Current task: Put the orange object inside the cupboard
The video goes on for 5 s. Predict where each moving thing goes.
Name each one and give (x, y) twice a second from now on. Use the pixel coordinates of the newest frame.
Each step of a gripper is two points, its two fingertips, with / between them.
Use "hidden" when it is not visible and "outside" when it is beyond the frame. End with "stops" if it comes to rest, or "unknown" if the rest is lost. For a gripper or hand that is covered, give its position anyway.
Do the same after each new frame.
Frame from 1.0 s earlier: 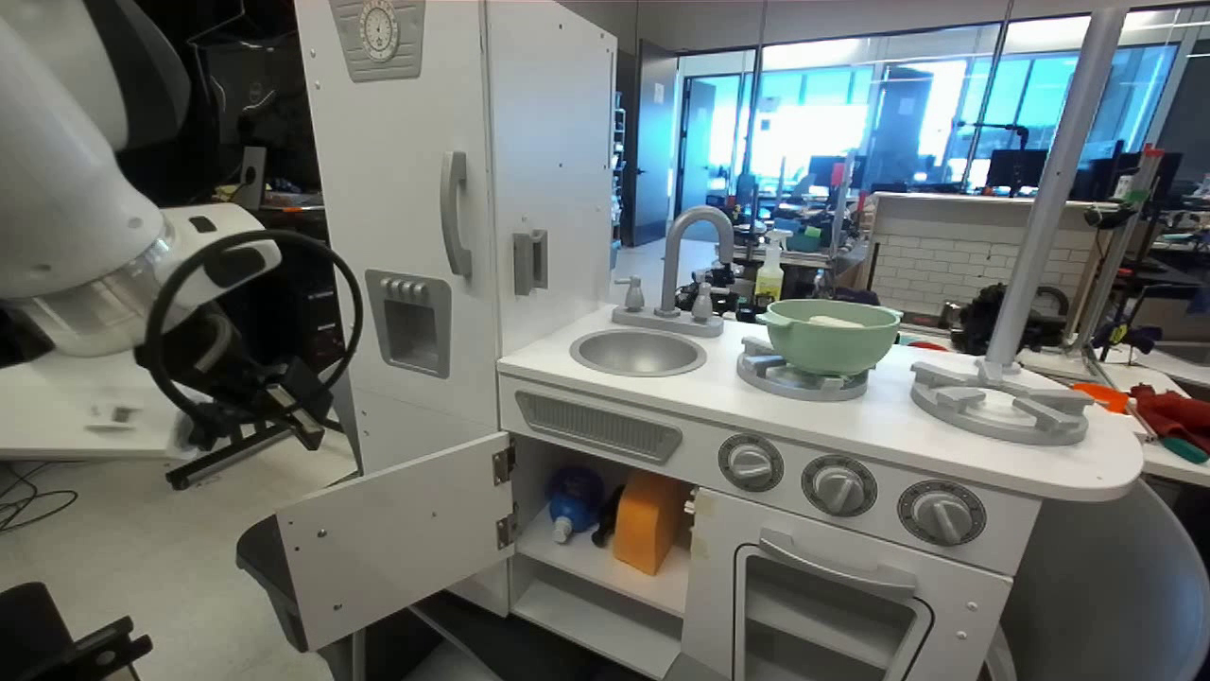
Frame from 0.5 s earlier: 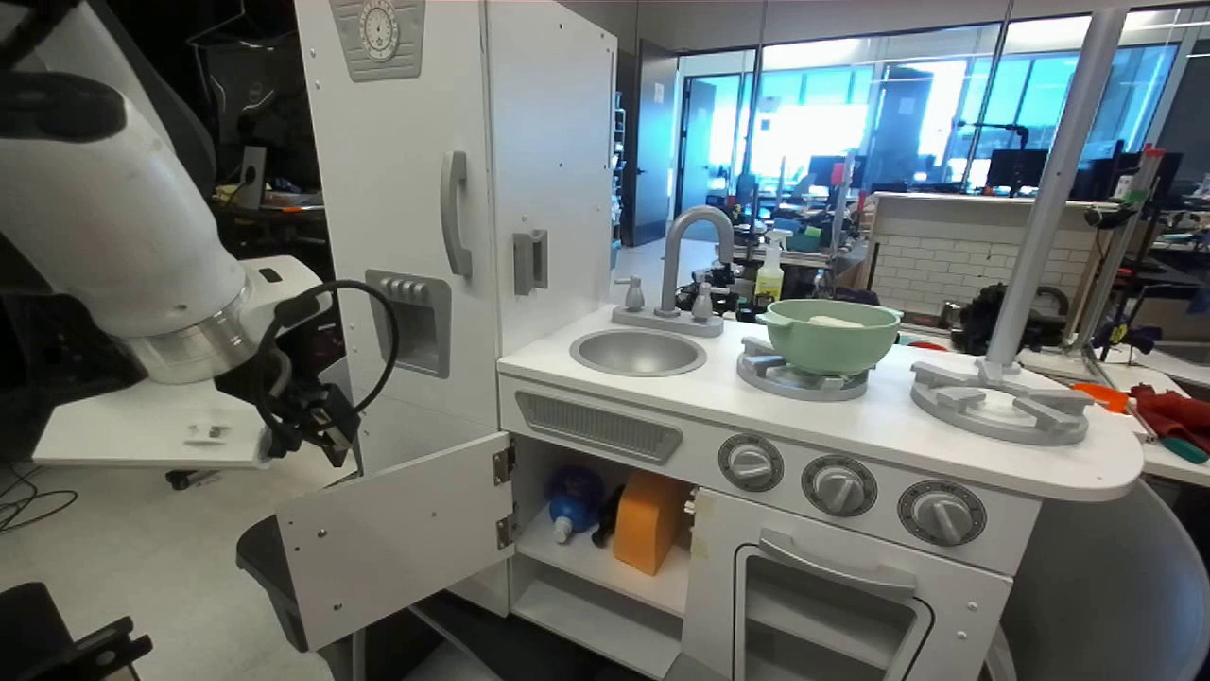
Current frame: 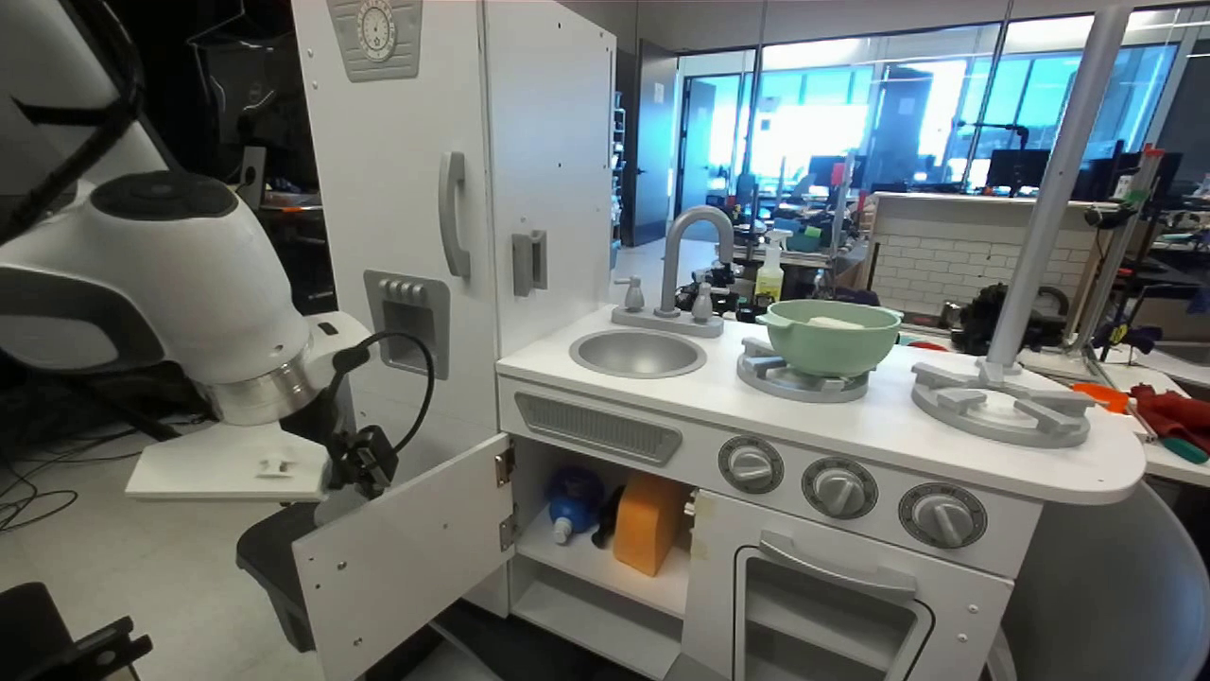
white cupboard door with grey handle: (408, 554) (518, 572) (535, 572) (537, 571) (537, 571) (537, 571) (546, 568) (578, 549) (598, 526) stops
gripper: (373, 497)/(291, 499) (494, 474)/(417, 484) (641, 404)/(559, 415) (607, 404)/(516, 420) (513, 510)/(399, 534) (505, 566)/(391, 575) (554, 572)/(456, 574) (620, 551)/(535, 549) (681, 526)/(606, 523) (683, 524)/(607, 522) (635, 548)/(544, 548)

